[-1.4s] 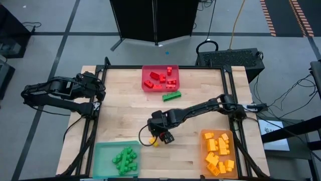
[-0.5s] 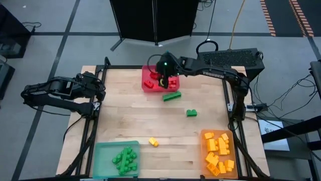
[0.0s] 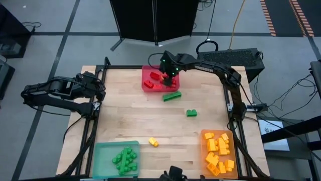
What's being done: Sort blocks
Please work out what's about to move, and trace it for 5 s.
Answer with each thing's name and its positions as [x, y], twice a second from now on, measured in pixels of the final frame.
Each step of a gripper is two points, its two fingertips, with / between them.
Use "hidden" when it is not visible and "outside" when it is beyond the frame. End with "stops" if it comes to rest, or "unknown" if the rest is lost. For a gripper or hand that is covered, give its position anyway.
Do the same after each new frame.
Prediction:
robot's right gripper: [163, 80]/[166, 73] [168, 84]/[170, 77] [168, 84]/[170, 76] [172, 81]/[173, 73] [173, 81]/[173, 72] [168, 82]/[165, 73] [170, 86]/[168, 76] [171, 83]/[169, 72] [165, 99]/[162, 88] [165, 107]/[163, 97] [168, 106]/[166, 97]

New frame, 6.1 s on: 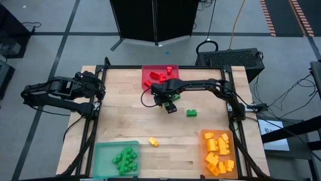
long green block: [172, 100] [172, 100] [175, 103] [161, 103] [138, 121] [120, 137] [126, 146] [130, 151] [129, 147] stops
robot's right gripper: [167, 107]/[164, 98] [169, 107]/[166, 98] [169, 106]/[168, 101] [154, 106]/[154, 101] [122, 122]/[121, 116] [116, 138]/[114, 132] [122, 150]/[119, 144] [125, 152]/[123, 147] [125, 151]/[123, 144] [116, 147]/[112, 132] [159, 126]/[156, 113]

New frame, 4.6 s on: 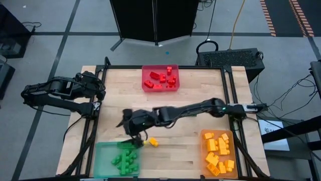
short green block: [192, 113] [192, 113] [192, 113] [192, 113] [192, 113] [191, 114] hidden [168, 106] [152, 110] [136, 122] [128, 136]
robot's right gripper: [119, 143]/[114, 128] [166, 125]/[162, 113] [185, 116]/[185, 104] [190, 116]/[192, 104] [187, 115]/[189, 104] [189, 119]/[189, 109] [189, 117]/[189, 112] [176, 113]/[177, 108] [149, 107]/[150, 101] [125, 134]/[124, 128] [116, 152]/[114, 146]

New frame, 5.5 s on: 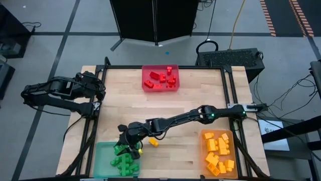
robot's right gripper: [116, 153]/[114, 148] [120, 153]/[118, 148] [123, 156]/[119, 146] [129, 138]/[127, 126] [143, 136]/[147, 126] [148, 145]/[153, 136] [151, 143]/[154, 138] [153, 142]/[154, 138] [163, 135]/[164, 131] [183, 125]/[185, 120] [208, 130]/[211, 127]

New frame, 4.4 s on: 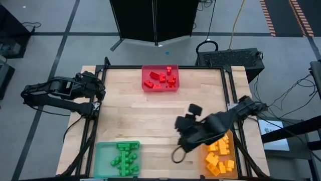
robot's left gripper: [102, 82]/[103, 83] [102, 82]/[103, 83] [102, 82]/[103, 83] [102, 82]/[103, 83] [103, 81]/[104, 82] [107, 77]/[108, 78] [108, 73]/[109, 75] [87, 76]/[87, 78] [108, 95]/[108, 97] [117, 102]/[117, 103] [121, 98]/[121, 100]
robot's right gripper: [178, 125]/[179, 120] [207, 128]/[209, 124] [210, 143]/[213, 140] [216, 157]/[218, 154] [208, 160]/[213, 153] [223, 100]/[225, 88] [242, 107]/[235, 92] [258, 123]/[245, 112] [246, 139]/[234, 129] [220, 134]/[213, 123] [209, 122]/[205, 110]

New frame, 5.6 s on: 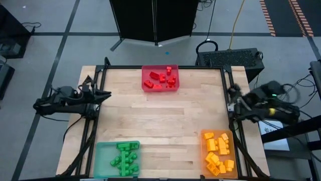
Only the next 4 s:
robot's left gripper: [111, 93]/[111, 95] [119, 97]/[119, 99] [125, 102]/[125, 103] stops
robot's right gripper: [235, 118]/[225, 106] [230, 116]/[222, 104] [221, 122]/[213, 112] [212, 125]/[205, 115] [206, 118]/[202, 108] stops

